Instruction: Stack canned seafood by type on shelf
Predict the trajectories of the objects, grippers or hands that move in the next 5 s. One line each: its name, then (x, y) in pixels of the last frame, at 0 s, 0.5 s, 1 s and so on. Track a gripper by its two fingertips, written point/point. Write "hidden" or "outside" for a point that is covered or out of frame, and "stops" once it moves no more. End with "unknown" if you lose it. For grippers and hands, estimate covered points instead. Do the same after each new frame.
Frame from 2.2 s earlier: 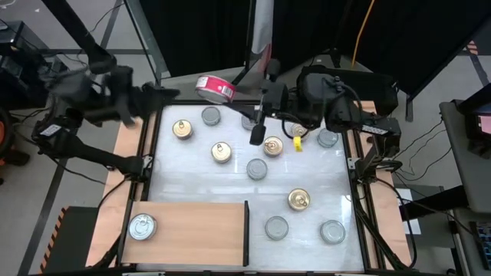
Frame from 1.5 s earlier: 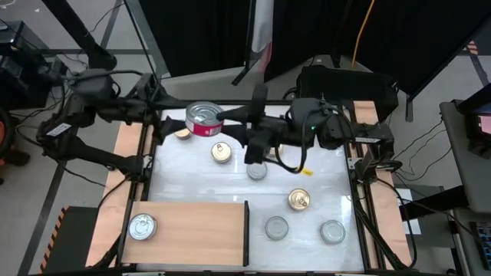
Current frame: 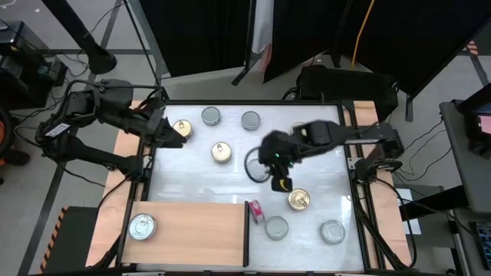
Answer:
pink-labelled can: (256, 211) (256, 208) (255, 206) (254, 203) (257, 206) (262, 208) (266, 199) hidden (263, 206) hidden hidden
robot's left gripper: (183, 146)/(187, 141) (185, 141)/(187, 140) (187, 139)/(188, 141) (186, 139)/(187, 142) (186, 139)/(187, 143) (186, 140)/(187, 143) (186, 141)/(187, 144) (186, 140)/(187, 144) (186, 139)/(186, 143) stops
robot's right gripper: (267, 175)/(267, 169) (261, 216)/(273, 210) (250, 217)/(267, 209) (249, 207)/(264, 201) (253, 211)/(265, 205) (260, 217)/(274, 210) (260, 214)/(272, 209) (262, 197)/(276, 199) (262, 199)/(277, 200) (259, 202)/(273, 204) (263, 203)/(274, 203)

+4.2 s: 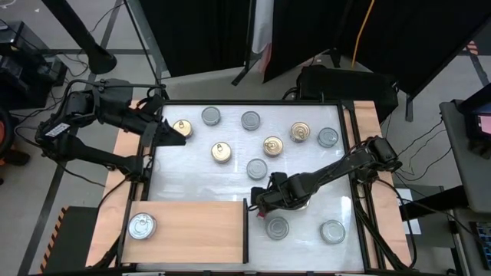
pink-labelled can: (263, 206) hidden hidden (275, 121) (268, 118) (257, 113) (251, 111) (248, 111) (246, 114) (198, 155) (156, 195)
robot's left gripper: (186, 138)/(186, 143) (186, 136)/(187, 141) (187, 135)/(187, 140) (198, 111)/(200, 116) (226, 108)/(226, 102) (235, 108)/(237, 104) (234, 113)/(237, 109) (241, 114)/(243, 109) (238, 117)/(239, 115) (194, 146)/(193, 146) (151, 185)/(149, 189)
robot's right gripper: (262, 200)/(274, 201) (260, 201)/(274, 203) (268, 200)/(274, 200) (278, 160)/(282, 159) (267, 104)/(265, 105) (256, 114)/(255, 116) (254, 113)/(253, 115) (249, 112)/(248, 114) (250, 113)/(249, 115) (267, 121)/(261, 120) (274, 124)/(268, 121)

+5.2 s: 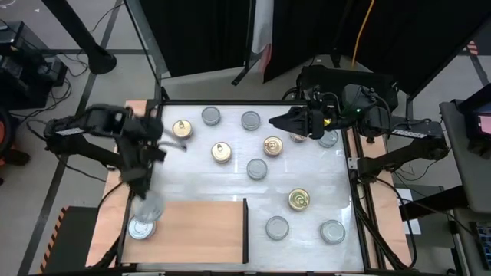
pink-labelled can: (147, 206) (136, 228) stops
robot's left gripper: (143, 199)/(143, 202) (135, 217)/(132, 223) (137, 216)/(134, 223) (138, 212)/(134, 221) (150, 207)/(151, 216) (213, 134)/(218, 144) (209, 149)/(212, 159) (202, 156)/(204, 166) (202, 156)/(204, 166) (207, 140)/(212, 150) (231, 155)/(233, 158)
robot's right gripper: (273, 124)/(268, 121) (273, 124)/(268, 120) (273, 124)/(268, 120) (273, 124)/(268, 120) (281, 131)/(283, 127) (316, 152)/(319, 151) (306, 193)/(306, 193) (303, 208)/(303, 208) (302, 209)/(303, 209) (303, 208)/(303, 208) (286, 192)/(286, 192)

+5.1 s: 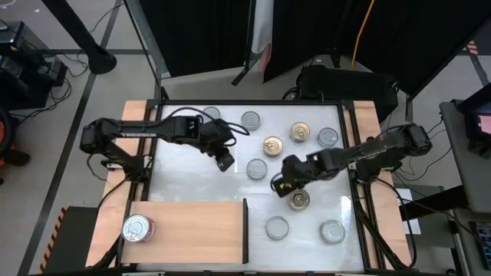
green-labelled silver can: (257, 169) (257, 169) (257, 169) (259, 169) (265, 173) (265, 175) (265, 174) (266, 173) (261, 169) (231, 157) (201, 170)
robot's left gripper: (228, 153)/(230, 156) (216, 147)/(216, 147) (216, 147)/(216, 147) (211, 149)/(211, 150) (209, 149)/(210, 149) (208, 149)/(209, 149) (212, 149)/(213, 150) (211, 150)/(215, 154) (211, 151)/(215, 155) (196, 118)/(198, 121) (172, 153)/(163, 160)
robot's right gripper: (284, 187)/(284, 187) (269, 155)/(269, 155) (266, 172)/(266, 172) (265, 177)/(265, 177) (270, 180)/(270, 180) (285, 169)/(285, 169) (265, 174)/(279, 166) (263, 178)/(277, 169) (265, 174)/(268, 171) (237, 164)/(238, 158) (208, 179)/(208, 170)

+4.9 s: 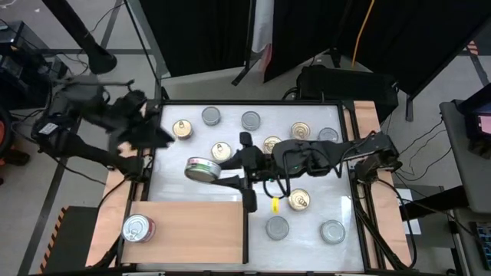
green-labelled silver can: (203, 170) (194, 167) (194, 163) (196, 164) (192, 189) (196, 211) (197, 221) (200, 214) (203, 218) (195, 233) (196, 232)
robot's left gripper: (176, 143)/(170, 148) (184, 149)/(173, 172) (197, 156)/(189, 179) (192, 161)/(189, 171) (176, 181)/(172, 191) (192, 206)/(191, 216) (193, 215)/(193, 224) (195, 204)/(195, 213) (199, 212)/(198, 222) (190, 226)/(186, 240) (191, 222)/(188, 233)
robot's right gripper: (212, 179)/(212, 170) (204, 177)/(205, 168) (204, 171)/(205, 162) (205, 171)/(206, 161) (228, 190)/(230, 173) (246, 166)/(255, 152) (256, 169)/(264, 153) stops

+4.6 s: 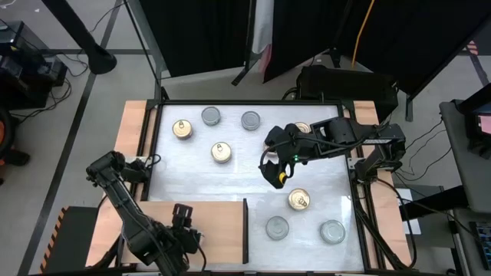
green-labelled silver can: (193, 237) (196, 231) (203, 222) (204, 215) (202, 230) (200, 238) (200, 244) stops
robot's left gripper: (190, 226)/(186, 241) (192, 223)/(190, 232) (201, 215)/(198, 224) (202, 209)/(199, 218) (198, 226)/(194, 237) (196, 222)/(192, 237) (185, 226)/(185, 228) (164, 232)/(170, 238) (188, 248)/(206, 250) (189, 242)/(207, 243) (194, 240)/(205, 241)
robot's right gripper: (260, 167)/(268, 151) (259, 167)/(267, 151) (259, 167)/(267, 151) (259, 167)/(267, 151) (259, 167)/(266, 150) (258, 167)/(265, 150) (244, 191)/(253, 176) (248, 199)/(256, 183) stops

